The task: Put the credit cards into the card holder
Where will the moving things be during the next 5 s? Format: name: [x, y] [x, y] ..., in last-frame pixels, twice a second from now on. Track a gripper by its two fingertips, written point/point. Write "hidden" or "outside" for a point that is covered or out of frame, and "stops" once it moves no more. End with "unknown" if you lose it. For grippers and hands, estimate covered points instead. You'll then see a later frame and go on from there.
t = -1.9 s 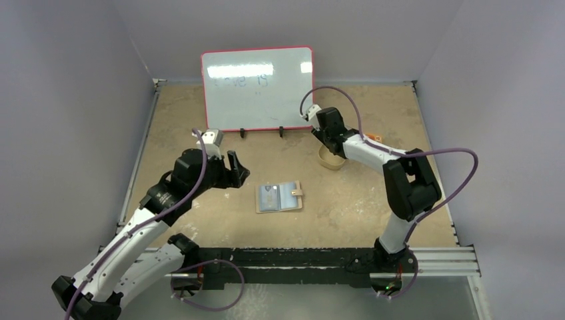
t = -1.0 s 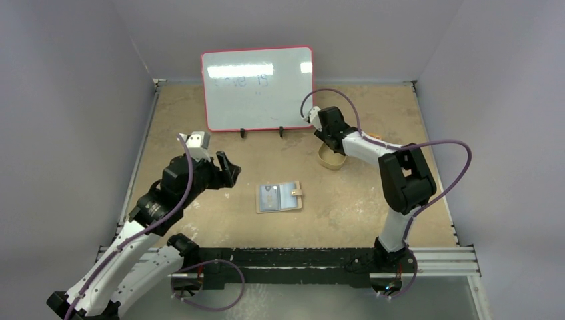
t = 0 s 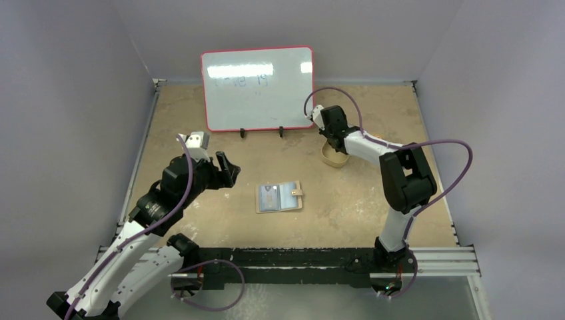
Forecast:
grey credit card with black stripe: hidden hidden hidden [332, 139] [293, 141] [283, 155] [280, 156] [278, 164] [273, 184] [271, 195] [273, 198]
robot's left gripper: [219, 167]/[239, 168] [219, 167]/[239, 167] [220, 168]/[240, 168] [222, 170]/[242, 170] [246, 160]/[260, 155] [265, 151]/[273, 150] [273, 149]/[273, 149] [275, 152]/[275, 152] [267, 176]/[268, 175] [267, 189]/[268, 189] [270, 192]/[270, 192]
robot's right gripper: [344, 136]/[347, 132] [346, 134]/[348, 132] [347, 131]/[347, 131] [334, 123]/[334, 123] [296, 142]/[296, 142] [290, 155]/[290, 155] [289, 157]/[289, 157] [288, 159]/[289, 157] [297, 166]/[303, 166] [291, 187]/[296, 186] [292, 192]/[294, 192]

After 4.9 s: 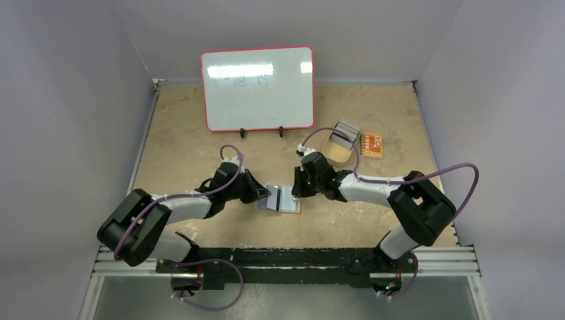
grey credit card with black stripe: [273, 198] [274, 199] [273, 198] [274, 196] [275, 196] [274, 196] [274, 196] [275, 197] [280, 199] [284, 200] [286, 200]
robot's left gripper: [269, 192]/[270, 192] [269, 193]/[269, 192] [268, 191]/[269, 190] [270, 190]/[271, 190] [271, 190]/[272, 190] [270, 189]/[271, 188] [271, 190]/[272, 190] [269, 191]/[272, 190] [273, 192]/[276, 192] [280, 194]/[283, 193] [277, 192]/[284, 190]
robot's right gripper: [292, 192]/[295, 192] [293, 193]/[294, 193] [292, 193]/[294, 193] [292, 193]/[294, 193] [292, 193]/[294, 192] [291, 193]/[294, 192] [291, 193]/[293, 193] [291, 193]/[300, 193] [294, 199]/[305, 199] [291, 198]/[299, 198] [291, 199]/[300, 198]

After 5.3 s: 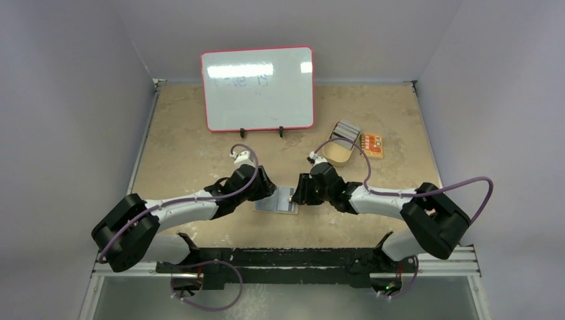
robot's left gripper: [265, 189]/[275, 186] [258, 192]/[269, 189] [261, 192]/[272, 189] [267, 192]/[277, 190] [272, 190]/[281, 188] [280, 188]/[289, 185] [278, 187]/[286, 184] [249, 178]/[266, 176] [226, 173]/[246, 172] stops
robot's right gripper: [292, 199]/[300, 199] [292, 199]/[300, 198] [292, 199]/[300, 199] [291, 198]/[299, 198] [290, 197]/[298, 197] [294, 198]/[302, 197] [311, 179]/[321, 178] [324, 136]/[336, 132] [340, 133]/[352, 127] stops

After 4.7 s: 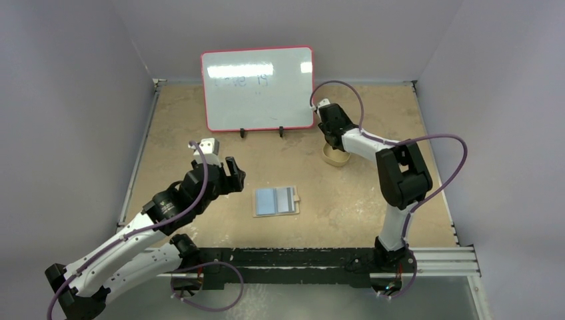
grey credit card with black stripe: hidden hidden hidden hidden hidden hidden hidden hidden [316, 150] [283, 185] [281, 194]
robot's left gripper: [224, 173]/[244, 173] [223, 173]/[243, 172] [223, 173]/[243, 172] [223, 173]/[243, 172] [223, 173]/[243, 172] [223, 173]/[243, 172] [223, 173]/[243, 172] [225, 175]/[245, 174] [238, 189]/[251, 188] [251, 202]/[253, 202] [253, 205]/[254, 205]
robot's right gripper: [342, 136]/[353, 128] [346, 133]/[352, 128] [348, 131]/[350, 130] [348, 131]/[348, 131] [343, 135]/[343, 135] [337, 137]/[337, 137] [337, 142]/[337, 142] [340, 133]/[340, 133] [309, 151]/[309, 151] [282, 183]/[282, 183] [279, 192]/[279, 192]

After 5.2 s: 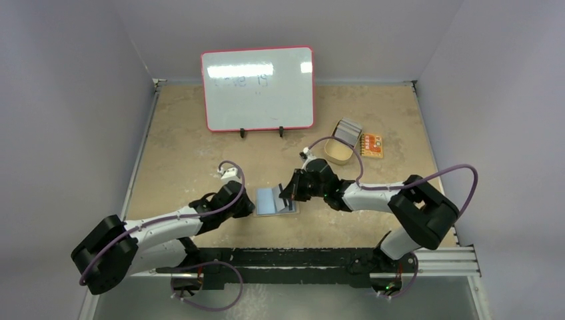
open card holder with blue sleeves: [276, 201] [277, 201] [277, 201] [280, 200] [282, 200] [288, 199] [283, 198] [282, 196] stops
grey credit card with black stripe: [286, 200] [287, 200] [287, 200] [289, 199] [292, 197] [297, 197] [293, 196] hidden hidden hidden hidden

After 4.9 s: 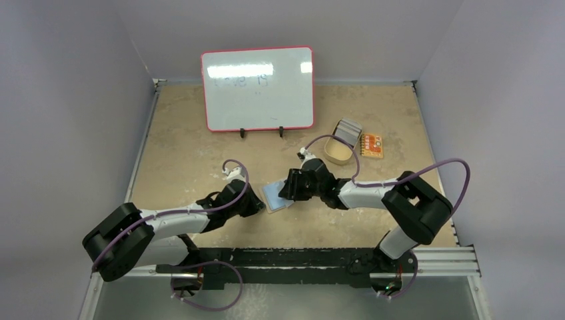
grey credit card with black stripe: [285, 194] [287, 194] [286, 192] [284, 191] [281, 192] [283, 193] [282, 195] [277, 197] [273, 199] stops
robot's left gripper: [264, 205]/[264, 205] [263, 205]/[264, 205] [264, 204]/[264, 204] [264, 204]/[265, 203] [264, 203]/[265, 203] [264, 203]/[265, 203] [264, 203]/[265, 203] [262, 202]/[263, 202] [248, 198]/[249, 197] [235, 174]/[250, 170] [223, 172]/[242, 170]
robot's right gripper: [280, 194]/[287, 194] [284, 191]/[291, 192] [288, 191]/[289, 191] [287, 190]/[287, 190] [283, 189]/[283, 189] [284, 191]/[289, 191] [284, 190]/[292, 189] [276, 192]/[283, 192] [271, 194]/[277, 194] [298, 141]/[308, 139] [337, 132]/[348, 129]

